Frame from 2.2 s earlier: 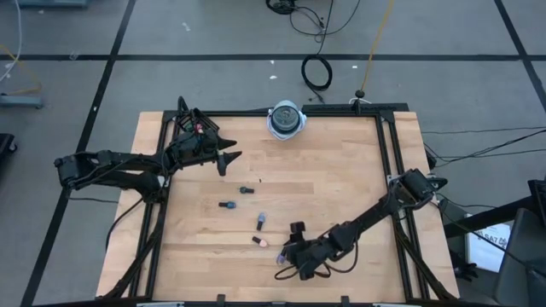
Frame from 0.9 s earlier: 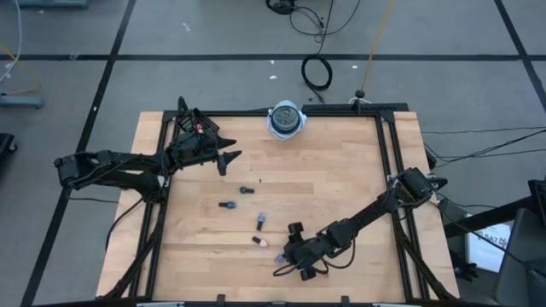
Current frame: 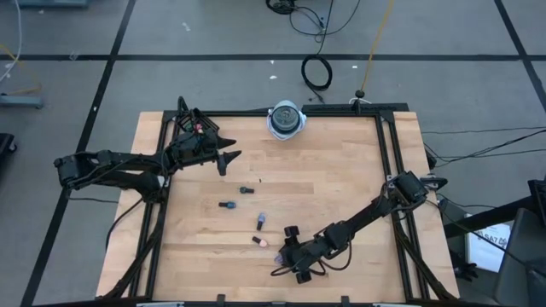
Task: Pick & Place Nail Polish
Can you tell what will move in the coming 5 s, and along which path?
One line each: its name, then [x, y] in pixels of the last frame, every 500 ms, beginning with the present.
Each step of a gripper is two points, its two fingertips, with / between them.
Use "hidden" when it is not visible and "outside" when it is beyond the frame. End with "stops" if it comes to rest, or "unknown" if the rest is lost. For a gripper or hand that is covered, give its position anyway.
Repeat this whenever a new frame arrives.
purple nail polish bottle: [282, 258] [282, 258] [282, 258] [282, 258] [282, 258] [282, 257] [286, 254] [291, 236] [285, 201] [282, 188] [292, 210]
robot's right gripper: [284, 263]/[282, 251] [287, 262]/[285, 251] [290, 261]/[287, 250] [292, 260]/[290, 248] [295, 259]/[293, 248] [295, 258]/[293, 248] [295, 255]/[294, 252] [289, 240]/[288, 237] [284, 197]/[285, 194] [274, 181]/[275, 178] [283, 208]/[281, 206]

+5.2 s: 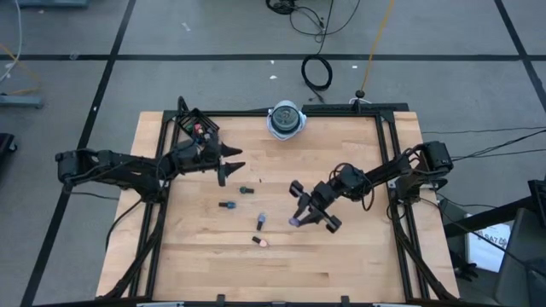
purple nail polish bottle: [297, 220] [287, 209] [278, 181] [280, 178] [280, 178] [280, 178] hidden hidden hidden hidden hidden
robot's left gripper: [243, 151]/[246, 162] [252, 169]/[250, 179] [262, 170]/[263, 179] [278, 173]/[279, 182] [283, 175]/[285, 183] [284, 176]/[284, 179] [276, 160]/[277, 162] [225, 129]/[227, 131] [197, 128]/[199, 128] [186, 123]/[198, 125] [195, 128]/[209, 131]
robot's right gripper: [294, 223]/[292, 221] [279, 212]/[278, 209] [278, 179]/[279, 177] [279, 179]/[280, 176] [280, 178]/[281, 175] [281, 178]/[281, 175] [275, 192]/[278, 181] [276, 199]/[278, 188] stops

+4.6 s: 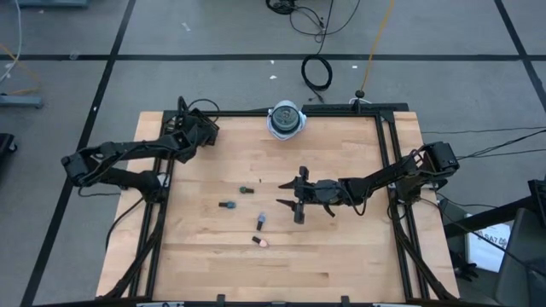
robot's left gripper: [187, 124]/[200, 126] [197, 128]/[211, 132] [195, 128]/[209, 131] [208, 129]/[220, 134] [244, 140]/[248, 151] [245, 145]/[247, 157] stops
robot's right gripper: [276, 199]/[277, 187] [275, 198]/[277, 187] [275, 199]/[277, 187] [269, 222]/[269, 210] [260, 243]/[260, 229] [262, 250]/[262, 236] [265, 245]/[265, 234] [266, 247]/[266, 235] [267, 244]/[266, 239] [267, 244]/[266, 238] [262, 247]/[261, 238]

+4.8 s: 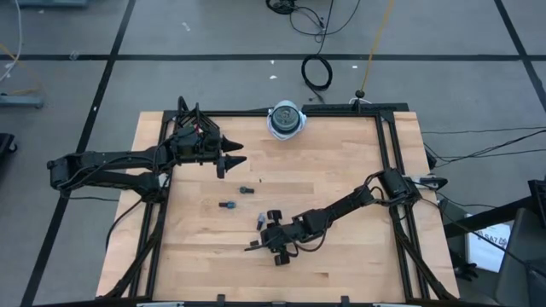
pink nail polish bottle: [258, 242] [256, 243] [256, 243] [256, 245] hidden [282, 217] [307, 234] [337, 253] [342, 254] [342, 254] [333, 248]
robot's right gripper: [267, 245]/[266, 237] [261, 248]/[259, 238] [258, 248]/[256, 237] [261, 245]/[260, 239] [266, 230]/[265, 223] [282, 219]/[281, 212] [309, 244]/[304, 236] [340, 260]/[333, 253] [344, 262]/[337, 254] [344, 262]/[337, 255] [336, 262]/[329, 254]

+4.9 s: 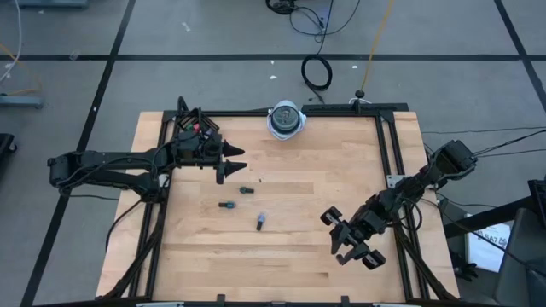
pink nail polish bottle: [340, 255] [304, 220] [291, 195] [293, 188] [293, 188] [293, 188] [293, 187] [293, 187] hidden hidden hidden
robot's left gripper: [246, 152]/[247, 164] [245, 151]/[248, 162] [256, 163]/[258, 172] [275, 172]/[277, 181] [296, 183]/[297, 192] [303, 186]/[305, 196] [303, 182]/[306, 191] [304, 183]/[304, 185] [292, 171]/[293, 173] [240, 138]/[241, 140] [210, 127]/[212, 128]
robot's right gripper: [343, 263]/[336, 256] [295, 225]/[293, 217] [286, 199]/[288, 192] [294, 187]/[296, 181] [295, 188]/[298, 182] [295, 188]/[297, 182] [295, 188]/[297, 182] [295, 189]/[297, 183] [293, 196]/[299, 182] stops

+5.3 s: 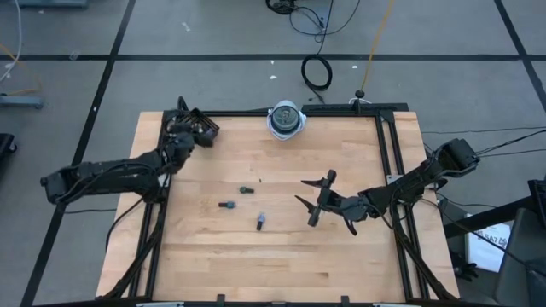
robot's left gripper: [195, 124]/[198, 124] [193, 122]/[198, 122] [191, 123]/[202, 123] [209, 123]/[221, 127] [214, 125]/[225, 129] stops
robot's right gripper: [294, 195]/[300, 182] [293, 194]/[299, 181] [289, 207]/[292, 194] [267, 223]/[267, 211] [254, 228]/[254, 216] [268, 236]/[266, 223] [278, 221]/[284, 211] [287, 226]/[293, 216] [292, 228]/[295, 217] [294, 228]/[297, 217] [296, 223]/[297, 221]

